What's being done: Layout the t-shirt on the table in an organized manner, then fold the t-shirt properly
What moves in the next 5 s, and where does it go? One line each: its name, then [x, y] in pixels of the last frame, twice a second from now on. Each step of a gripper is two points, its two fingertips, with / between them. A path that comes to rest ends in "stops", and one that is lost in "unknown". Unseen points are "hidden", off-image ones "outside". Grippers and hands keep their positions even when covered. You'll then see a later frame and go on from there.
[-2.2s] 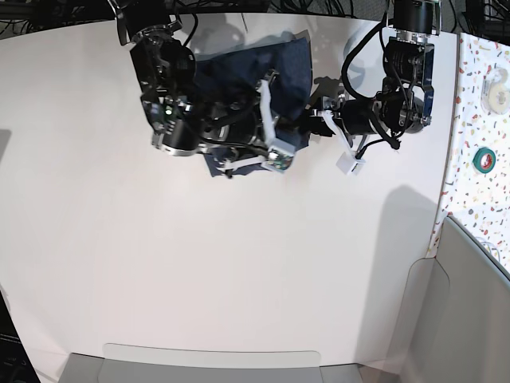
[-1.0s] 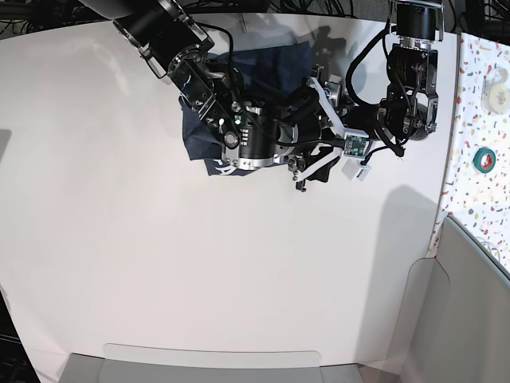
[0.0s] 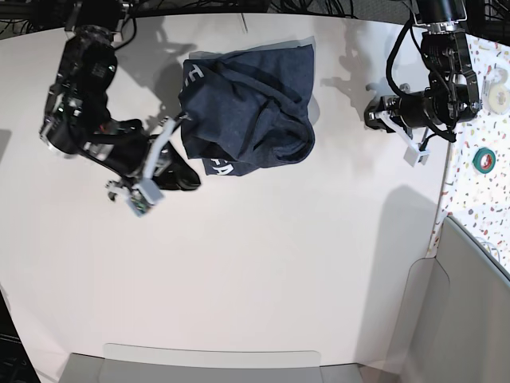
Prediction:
robot's left gripper: [366, 120]/[364, 120] [365, 114]/[364, 114] [363, 112]/[363, 112] [395, 141]/[395, 141] [371, 154]/[367, 155] [349, 115]/[343, 115] [337, 97]/[332, 100] [335, 99]/[329, 102] [324, 117]/[320, 117] [269, 84]/[266, 83] [285, 70]/[282, 70]
robot's right gripper: [201, 175]/[196, 180] [204, 153]/[204, 153] [298, 118]/[298, 118] [258, 172]/[258, 172] [161, 166]/[161, 166] [193, 146]/[193, 146] [220, 115]/[220, 115] [226, 88]/[226, 88] [210, 162]/[210, 162] [239, 158]/[239, 158] [273, 133]/[273, 133]

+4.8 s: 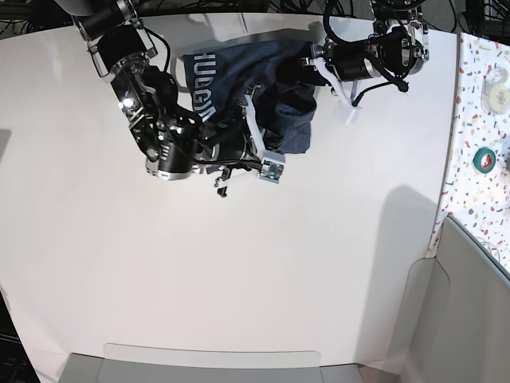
navy t-shirt with white lettering: [250, 102] [250, 102] [250, 101] [250, 101] [252, 102] [254, 103] [270, 113] [279, 121] stops
robot's left gripper: [280, 77]/[277, 77] [286, 68]/[282, 68] [286, 68]/[282, 68] [289, 67]/[286, 67] [291, 71]/[287, 72] [291, 73]/[288, 73] [292, 74]/[288, 74] [315, 93]/[311, 93] [355, 121]/[352, 121] [307, 64]/[304, 63] [291, 66]/[288, 65]
robot's right gripper: [271, 135]/[271, 136] [265, 148]/[264, 148] [264, 186]/[264, 186] [279, 117]/[279, 117] [282, 87]/[282, 87] [256, 102]/[256, 102] [298, 116]/[298, 116] [314, 143]/[314, 143] [224, 213]/[224, 213] [233, 218]/[233, 218] [269, 202]/[269, 202]

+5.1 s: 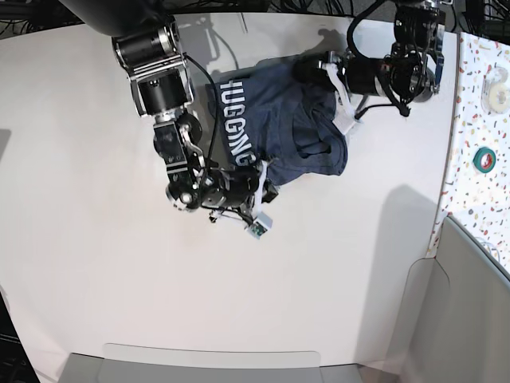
navy t-shirt with white lettering: [278, 123] [277, 115] [283, 112] [285, 112] [285, 112] [277, 115] [241, 125] [60, 144] [46, 139] [12, 120] [2, 113]
robot's left gripper: [297, 71]/[294, 70] [340, 125]/[337, 124] [317, 154]/[314, 155] [297, 191]/[294, 191] [371, 173]/[368, 174] [422, 130]/[419, 132] [421, 123]/[418, 125] [415, 123]/[412, 124] [415, 123]/[412, 124] [415, 123]/[412, 124] [410, 121]/[407, 123]
robot's right gripper: [269, 192]/[269, 192] [205, 146]/[205, 146] [211, 112]/[211, 112] [216, 122]/[216, 122] [235, 171]/[235, 171] [266, 115]/[266, 115] [218, 125]/[218, 125] [59, 130]/[59, 130] [52, 125]/[52, 125] [7, 99]/[7, 99] outside

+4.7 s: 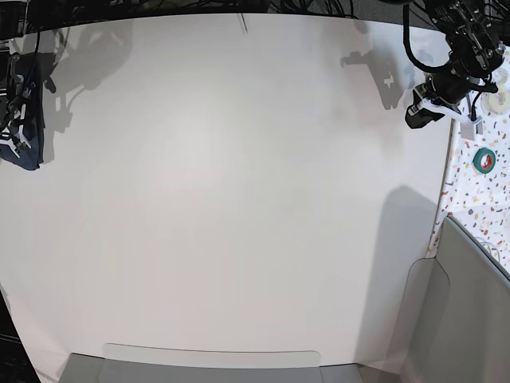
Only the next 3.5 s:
robot's left gripper: [412, 122]/[409, 123] [408, 120]/[406, 122] [417, 137]/[414, 138] [471, 131]/[469, 132] [437, 25]/[436, 27] outside outside outside
robot's right gripper: [7, 103]/[7, 103] outside [77, 203]/[77, 203] [77, 132]/[77, 132] [93, 16]/[93, 16] outside outside outside

